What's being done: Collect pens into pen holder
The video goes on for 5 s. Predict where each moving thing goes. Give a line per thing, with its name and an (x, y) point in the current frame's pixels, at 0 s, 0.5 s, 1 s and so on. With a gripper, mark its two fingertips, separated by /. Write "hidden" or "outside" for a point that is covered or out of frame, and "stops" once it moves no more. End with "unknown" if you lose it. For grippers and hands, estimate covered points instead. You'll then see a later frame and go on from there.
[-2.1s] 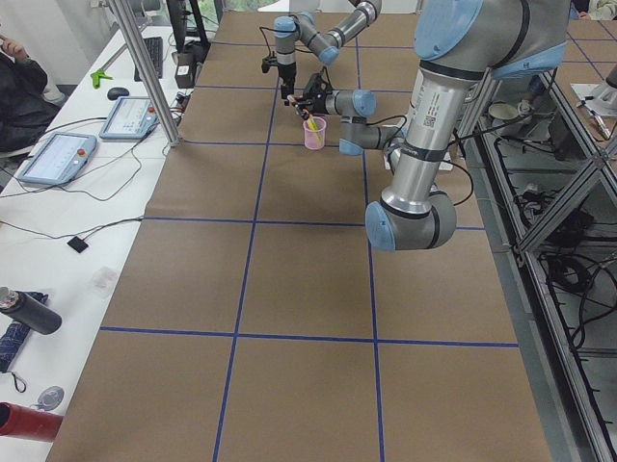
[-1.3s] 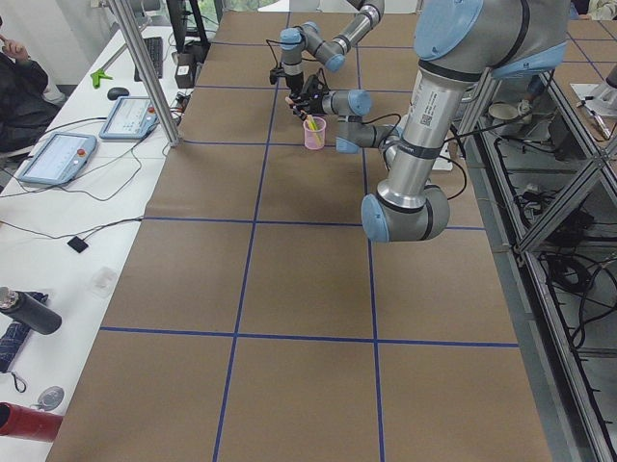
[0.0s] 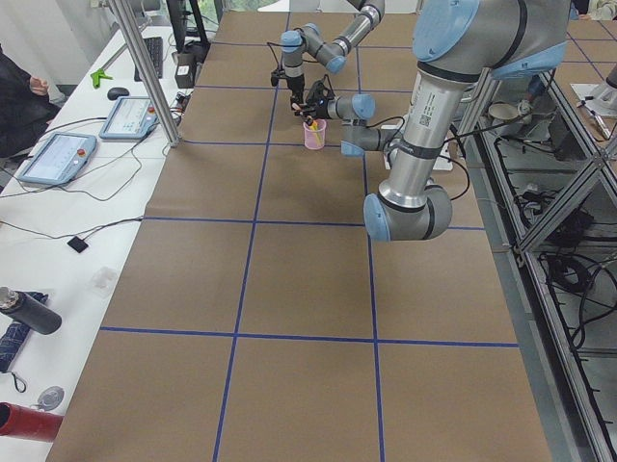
orange pen: (305, 116) (310, 127) (312, 132) (312, 133) (312, 133) (312, 133) (312, 133) (312, 133) hidden hidden hidden
robot's left gripper: (298, 112)/(300, 109) (298, 114)/(302, 106) (298, 117)/(307, 98) (297, 113)/(307, 94) (297, 110)/(309, 91) (293, 116)/(305, 98) (293, 117)/(305, 98) (293, 117)/(305, 99) (293, 118)/(305, 100) (285, 123)/(297, 105) (256, 149)/(269, 129)
robot's right gripper: (297, 116)/(301, 105) (298, 117)/(301, 106) (300, 118)/(303, 107) (301, 118)/(303, 110) (301, 118)/(303, 111) (300, 118)/(302, 111) (301, 117)/(302, 111) (301, 117)/(302, 112) (301, 115)/(301, 113) (293, 105)/(294, 103) (286, 93)/(286, 92)

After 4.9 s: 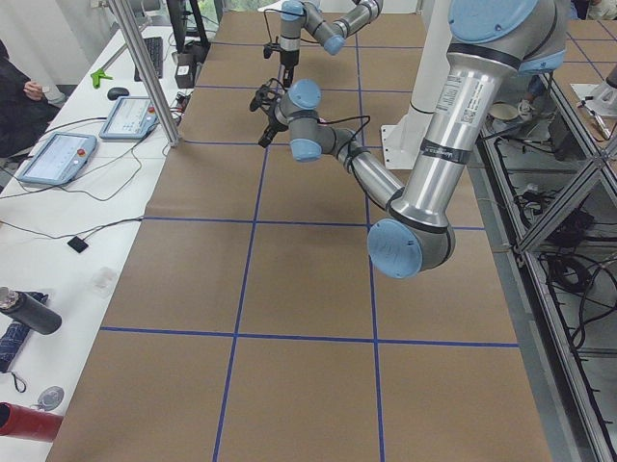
purple pen: hidden (289, 84) (286, 87) (295, 96) (305, 106) (308, 111) (309, 116) (310, 121) (310, 125) (311, 130) (311, 131)
robot's left gripper: (262, 143)/(274, 123) (244, 185)/(259, 166) (235, 221)/(253, 202) (232, 232)/(249, 212) (232, 240)/(248, 219) (232, 244)/(248, 223) (232, 248)/(248, 227) (232, 251)/(248, 229) (232, 250)/(248, 229) (230, 250)/(246, 229) (223, 261)/(241, 239)
robot's right gripper: (287, 96)/(288, 94) (276, 81)/(276, 79) (270, 77)/(269, 76) (284, 88)/(282, 87) (298, 100)/(296, 99) (302, 106)/(300, 105) (302, 110)/(300, 109) (302, 115)/(301, 114) (306, 117)/(301, 112) (306, 105)/(295, 97) (284, 73)/(276, 64)

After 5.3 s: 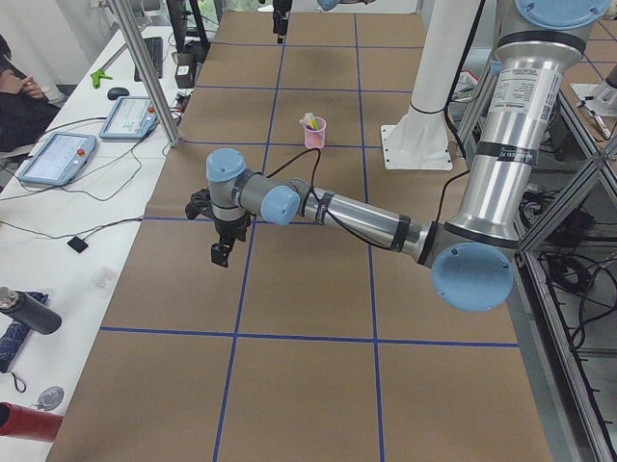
robot's left gripper: (225, 265)/(241, 242) (234, 280)/(251, 255) (242, 313)/(258, 285) (251, 334)/(264, 303) (255, 329)/(266, 296) (253, 331)/(264, 297) stops
robot's right gripper: (279, 46)/(275, 37) (280, 24)/(277, 12) (283, 10)/outside (290, 12)/(291, 3) (295, 15)/(297, 7) (296, 6)/outside stops

